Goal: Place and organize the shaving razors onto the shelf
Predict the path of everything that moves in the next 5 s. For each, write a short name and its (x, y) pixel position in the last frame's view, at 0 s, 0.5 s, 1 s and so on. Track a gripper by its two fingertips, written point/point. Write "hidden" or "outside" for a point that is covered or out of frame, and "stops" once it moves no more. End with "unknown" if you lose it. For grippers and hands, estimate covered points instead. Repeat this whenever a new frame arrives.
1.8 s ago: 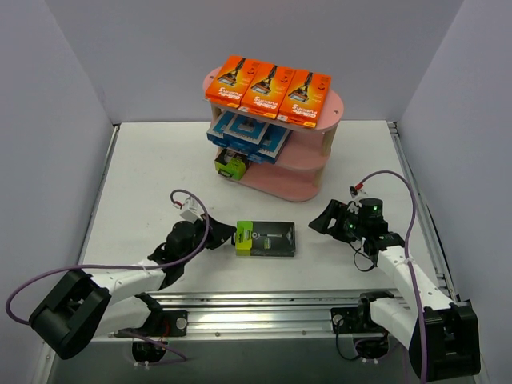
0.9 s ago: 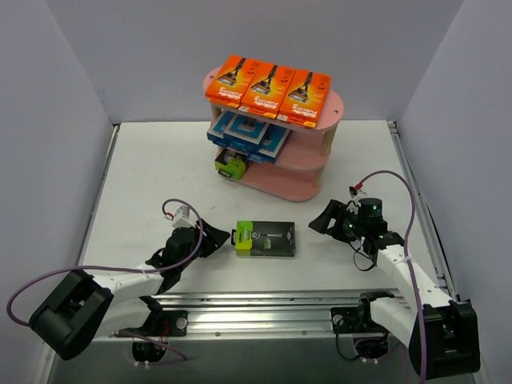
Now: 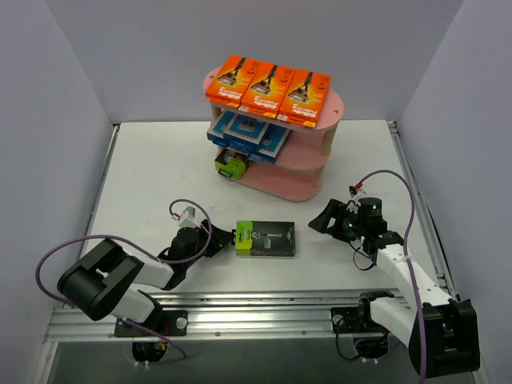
green and black razor box: (266, 238) (266, 238) (269, 237) (271, 231) (271, 226) (272, 222) (272, 215) (272, 208) (272, 205) stops
robot's left gripper: (227, 239)/(234, 234) (234, 236)/(236, 234) (237, 234)/(237, 234) (244, 215)/(244, 215) (245, 212)/(245, 212) (245, 208)/(245, 208) (246, 202)/(246, 202) (247, 200)/(247, 200) (249, 196)/(249, 196) (252, 195)/(252, 195) (259, 199)/(259, 199)
robot's right gripper: (309, 224)/(323, 229) (309, 224)/(322, 229) (309, 224)/(322, 229) (308, 224)/(322, 229) (291, 237)/(302, 237) (283, 252)/(298, 253) (278, 244)/(291, 246) (287, 227)/(298, 233) (285, 224)/(296, 228) (283, 224)/(292, 227) (289, 225)/(299, 228)

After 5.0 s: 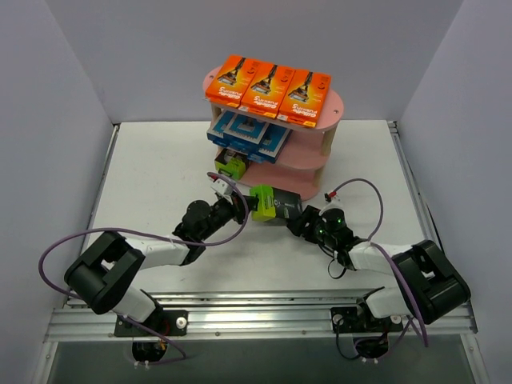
green and black razor box: (276, 204) (275, 202) (285, 204) (284, 199) (275, 207) (272, 205) (271, 200) (269, 195) (268, 191) (266, 187) (265, 184)
robot's left gripper: (259, 199)/(259, 199) (262, 198)/(262, 198) (271, 208)/(271, 208) (259, 198)/(259, 198) (246, 213)/(246, 213) (245, 211)/(245, 211) (246, 209)/(246, 209) (243, 205)/(243, 205) (242, 200)/(242, 200) (240, 196)/(240, 196) (242, 194)/(242, 194)
robot's right gripper: (289, 225)/(299, 228) (289, 223)/(299, 226) (293, 217)/(303, 221) (293, 217)/(303, 221) (295, 220)/(305, 224) (294, 219)/(305, 222) (293, 208)/(303, 212) (291, 196)/(301, 200) (302, 191)/(314, 195) (312, 197)/(324, 201) (312, 200)/(323, 204)

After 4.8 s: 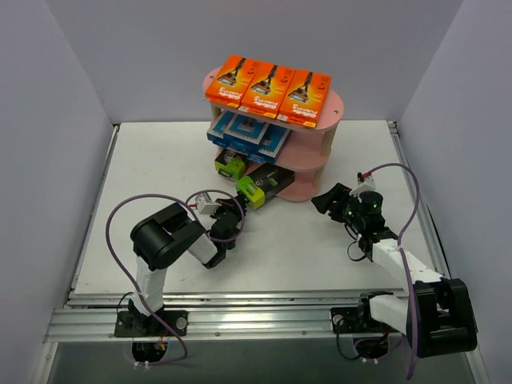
green and black razor box: (266, 185) (265, 182) (263, 179) (260, 176) (259, 174) (259, 171) stops
robot's left gripper: (242, 194)/(242, 194) (243, 192)/(243, 192) (244, 188)/(244, 188) (242, 187)/(242, 187) (242, 183)/(242, 183) (241, 184)/(243, 181) (240, 188)/(246, 178) (241, 193)/(250, 181) (233, 196)/(246, 185) (219, 184)/(233, 179) (198, 190)/(220, 189)
robot's right gripper: (313, 199)/(324, 203) (311, 201)/(322, 206) (310, 201)/(321, 206) (310, 202)/(320, 206) (308, 203)/(318, 207) (307, 203)/(318, 207) (307, 203)/(318, 207) (307, 203)/(318, 207) (308, 205)/(319, 209) (306, 206)/(321, 210) (305, 196)/(323, 200)

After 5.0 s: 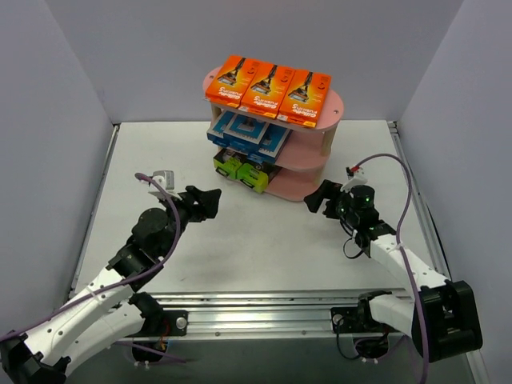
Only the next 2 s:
robot's left gripper: (198, 190)/(220, 189) (186, 191)/(211, 192) (173, 190)/(200, 194) (169, 191)/(197, 195) (161, 189)/(191, 192)
robot's right gripper: (305, 198)/(323, 201) (312, 183)/(337, 185) (315, 185)/(343, 187) stops

